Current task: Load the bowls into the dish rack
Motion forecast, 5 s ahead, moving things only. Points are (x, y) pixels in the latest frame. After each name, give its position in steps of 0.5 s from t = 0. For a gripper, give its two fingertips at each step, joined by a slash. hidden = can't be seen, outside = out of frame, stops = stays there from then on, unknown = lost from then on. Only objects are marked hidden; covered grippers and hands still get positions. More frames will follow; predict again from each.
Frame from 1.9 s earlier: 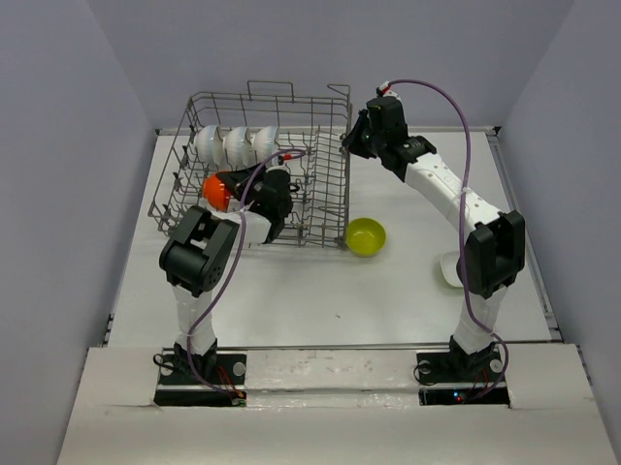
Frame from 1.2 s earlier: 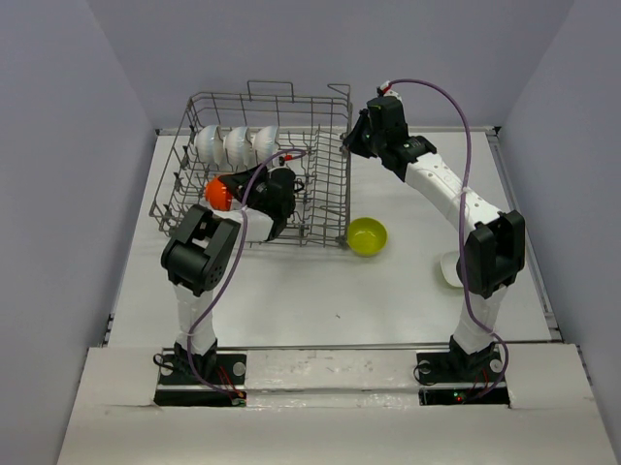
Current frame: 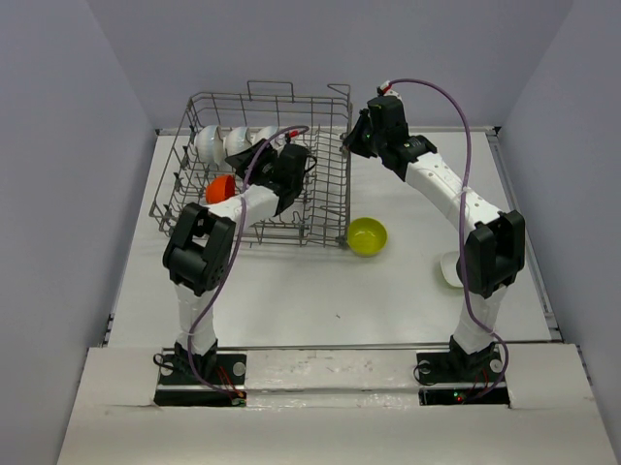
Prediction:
robot's left gripper: (227, 159)/(237, 171) (232, 157)/(246, 169) (228, 146)/(247, 155) (228, 144)/(251, 150) (228, 145)/(252, 149) (226, 148)/(258, 146) (219, 143)/(258, 136) (223, 142)/(261, 134) (228, 149)/(266, 142) (234, 151)/(271, 145) (240, 153)/(277, 148)
robot's right gripper: (346, 141)/(346, 141) (346, 141)/(346, 141) (344, 145)/(351, 147) (343, 148)/(358, 152) (340, 134)/(357, 140) (383, 130)/(403, 138) (396, 224)/(415, 229) (388, 232)/(406, 236) (383, 236)/(400, 240) (384, 237)/(393, 239) (382, 239)/(386, 240)

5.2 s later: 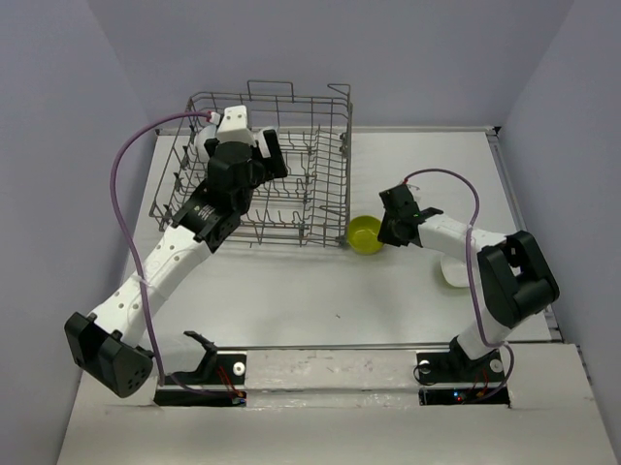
lime green bowl: (366, 234) (379, 219) (389, 175) (373, 139) (352, 143) (343, 140) (339, 142) (334, 141) (314, 129) (286, 105) (285, 95)
robot's left gripper: (243, 155)/(279, 151) (254, 162)/(289, 159) (274, 152)/(308, 150) (293, 135)/(328, 133) (302, 139)/(333, 136) (311, 135)/(328, 134) (316, 139)/(316, 139) (316, 140)/(316, 140) (303, 132)/(303, 132) (254, 102)/(254, 102) (254, 89)/(254, 89)
robot's right gripper: (383, 239)/(383, 239) (400, 225)/(400, 225) (414, 172)/(414, 172) (389, 146)/(389, 146) (374, 144)/(374, 144) (363, 143)/(363, 143) (358, 144)/(358, 144) (350, 138)/(364, 141) (355, 129)/(374, 134) (343, 141)/(362, 144) (344, 138)/(358, 141)

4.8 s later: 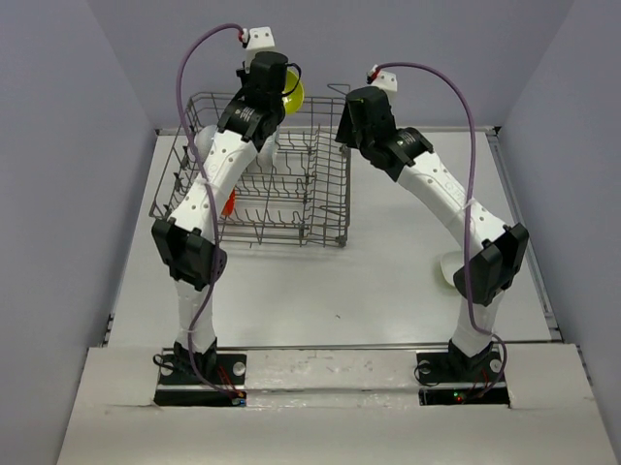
lime green bowl: (283, 92) (287, 98) (281, 100) (278, 106) (280, 112) (283, 111) (285, 113) (288, 117) (289, 131) stops
robot's left gripper: (257, 90)/(257, 90) (258, 91)/(258, 91) (267, 92)/(267, 92) (268, 102)/(268, 102) (267, 105)/(267, 105) (271, 107)/(271, 107) (273, 108)/(273, 108) (274, 113)/(274, 113) (279, 124)/(279, 124) stops
robot's right gripper: (344, 128)/(359, 131) (345, 158)/(357, 159) (349, 161)/(352, 161) (346, 161)/(355, 162) (356, 137)/(367, 140) (357, 162)/(366, 164) (355, 173)/(364, 175) (347, 191)/(352, 192) stops

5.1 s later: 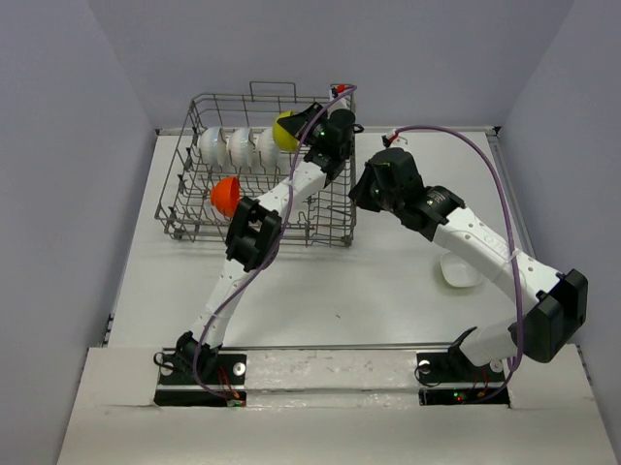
robot's right gripper: (351, 193)/(351, 193) (352, 193)/(352, 193) (353, 192)/(353, 193) (368, 167)/(376, 169) (362, 180)/(369, 182) (360, 184)/(367, 185) stops

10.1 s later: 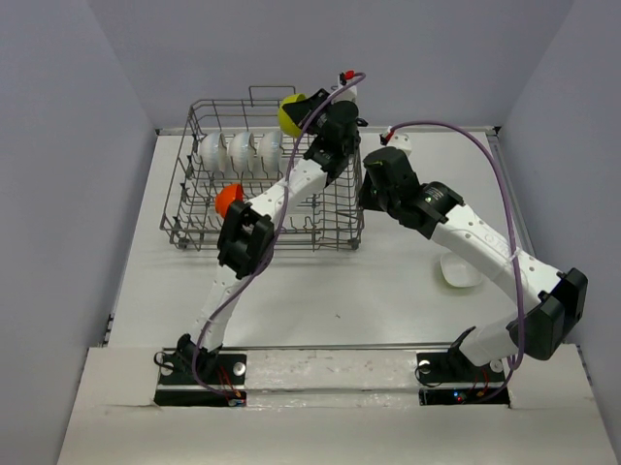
lime green bowl: (293, 115) (275, 138) (269, 160) (259, 169) (249, 178) (245, 187) (246, 191) (246, 192) (247, 195) (249, 198) (250, 200)
robot's left gripper: (284, 108)/(284, 108) (267, 130)/(267, 130) (257, 156)/(257, 156) (248, 186)/(248, 186) (238, 185)/(238, 185) (235, 183)/(236, 183) (240, 188)/(240, 188) (240, 188)/(240, 188) (241, 191)/(241, 191) stops

